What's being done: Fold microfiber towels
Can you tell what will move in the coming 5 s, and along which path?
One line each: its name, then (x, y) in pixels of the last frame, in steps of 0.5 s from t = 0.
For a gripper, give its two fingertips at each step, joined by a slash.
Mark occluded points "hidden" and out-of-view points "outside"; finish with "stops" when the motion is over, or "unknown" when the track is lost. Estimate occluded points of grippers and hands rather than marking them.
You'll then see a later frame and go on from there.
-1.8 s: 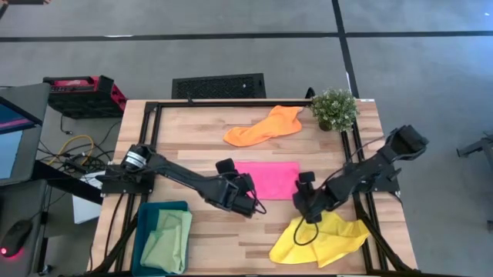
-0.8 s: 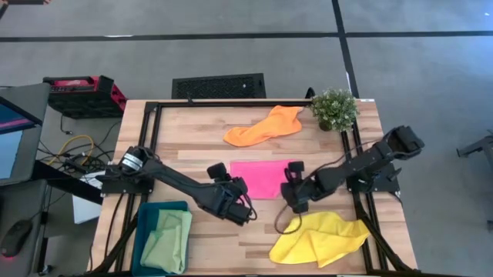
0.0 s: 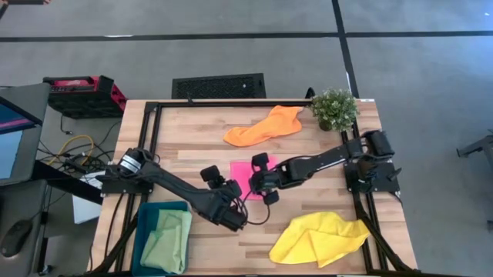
pink towel: (253, 178) (251, 180) (248, 181) (248, 181) (248, 181) (248, 181) (248, 181) (246, 180) (237, 179) (226, 182) (207, 191)
robot's left gripper: (225, 179)/(228, 185) (216, 180)/(220, 186) (216, 180)/(220, 186) (215, 181)/(219, 187) (224, 194)/(225, 201) (237, 193)/(237, 199) (239, 192)/(238, 199) (237, 193)/(236, 199) (223, 190)/(223, 190) (216, 189)/(216, 189) (197, 191)/(197, 191)
robot's right gripper: (254, 178)/(254, 178) (242, 181)/(242, 181) (242, 183)/(241, 180) (245, 189)/(242, 179) (264, 211)/(259, 199) (267, 218)/(263, 206) stops

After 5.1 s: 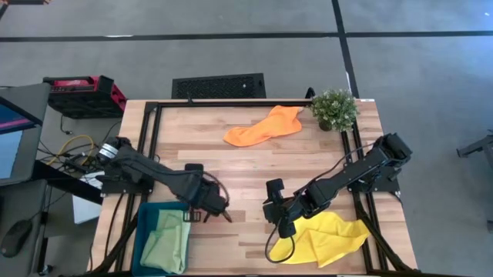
pink towel: (203, 192) (186, 212) (177, 221) (170, 229) (167, 239) stops
robot's left gripper: (195, 193)/(195, 193) (181, 213)/(181, 213) (166, 228)/(166, 228) (158, 245)/(158, 245) (160, 263)/(160, 263) (161, 260)/(161, 264) (156, 255)/(156, 265) (156, 252)/(156, 262) (205, 243)/(203, 254) (254, 250)/(249, 259) (272, 250)/(267, 258)
robot's right gripper: (267, 216)/(264, 203) (268, 216)/(264, 203) (267, 216)/(264, 203) (263, 218)/(260, 205) (262, 217)/(259, 204) (262, 218)/(259, 205) (264, 224)/(261, 211) (266, 225)/(262, 212) (289, 231)/(287, 218) (296, 233)/(294, 218) (297, 232)/(295, 218)

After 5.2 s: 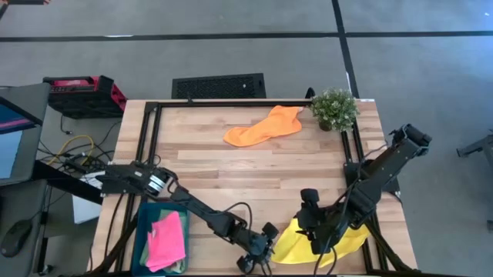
yellow towel: (317, 239) (317, 239) (315, 237) (302, 231) (295, 227) (294, 227) (294, 227) (294, 227) (293, 226) (281, 209) (263, 184)
robot's left gripper: (275, 254)/(269, 261) (273, 253)/(269, 257) (267, 245)/(267, 245) (252, 224)/(252, 224) (249, 222)/(249, 222) (249, 223)/(249, 223) (248, 223)/(248, 223) (248, 223)/(248, 223) (245, 220)/(245, 220) (238, 206)/(238, 206) (219, 176)/(219, 176)
robot's right gripper: (297, 232)/(294, 217) (295, 230)/(293, 216) (296, 231)/(294, 216) (300, 243)/(298, 229) (286, 256)/(284, 242) (281, 259)/(279, 245) (282, 258)/(280, 247) (282, 254)/(281, 250) (282, 254)/(282, 253) (292, 232)/(292, 232) (292, 185)/(292, 185)

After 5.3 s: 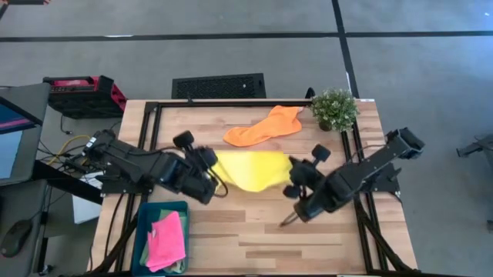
yellow towel: (253, 168) (253, 155) (254, 169) (253, 189) (253, 189) (253, 184) stops
robot's left gripper: (211, 150)/(211, 150) (208, 125)/(208, 125) (208, 174)/(208, 174) (208, 208)/(208, 208) (210, 197)/(210, 197) (211, 173)/(211, 173) (211, 166)/(211, 166) (209, 160)/(212, 163) (208, 164)/(213, 171) (206, 186)/(209, 194) (205, 188)/(209, 196)
robot's right gripper: (290, 159)/(290, 159) (297, 131)/(297, 131) (296, 168)/(296, 168) (295, 206)/(295, 206) (296, 195)/(296, 195) (296, 175)/(296, 175) (296, 169)/(297, 168) (294, 168)/(299, 163) (296, 183)/(299, 172) (293, 201)/(291, 192) (293, 196)/(293, 187)

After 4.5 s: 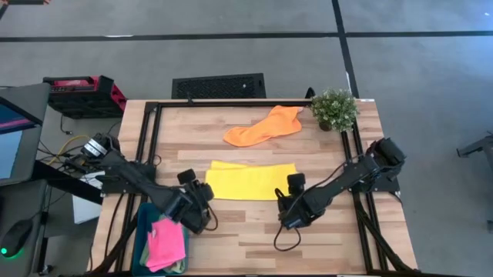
yellow towel: (252, 182) (252, 182) (252, 182) (252, 182) (252, 182) (252, 182) (253, 183) (250, 183) (242, 181) (235, 180) (229, 180)
robot's right gripper: (293, 201)/(291, 192) (293, 196)/(293, 187) (296, 197)/(295, 190) (294, 198)/(293, 192) (294, 198)/(294, 190) (294, 201)/(294, 189) (297, 199)/(297, 188) (292, 193)/(292, 192) (277, 180)/(277, 180) (253, 173)/(253, 173) (234, 169)/(234, 169)

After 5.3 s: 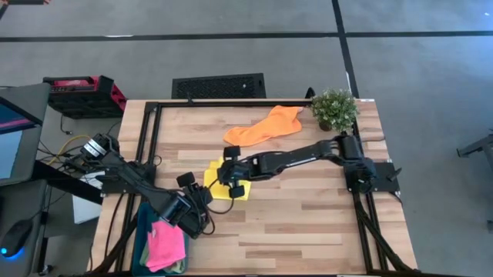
yellow towel: (228, 179) (227, 179) (225, 180) (225, 180) (225, 180) (225, 180) (225, 181) (215, 186) (194, 204) (184, 216) (173, 228)
robot's left gripper: (206, 190)/(209, 198) (206, 190)/(209, 198) (205, 191)/(208, 200) (208, 193)/(209, 201) (216, 192)/(216, 200) (214, 192)/(213, 200) (212, 193)/(211, 196) (205, 194)/(205, 194) (180, 205)/(180, 205) (157, 232)/(157, 232) (163, 251)/(164, 251)
robot's right gripper: (223, 171)/(223, 171) (219, 175)/(218, 170) (219, 184)/(217, 171) (236, 191)/(234, 177) (241, 201)/(238, 187) (241, 201)/(238, 187) (241, 201)/(238, 187) (244, 200)/(242, 186) (248, 200)/(246, 186) stops

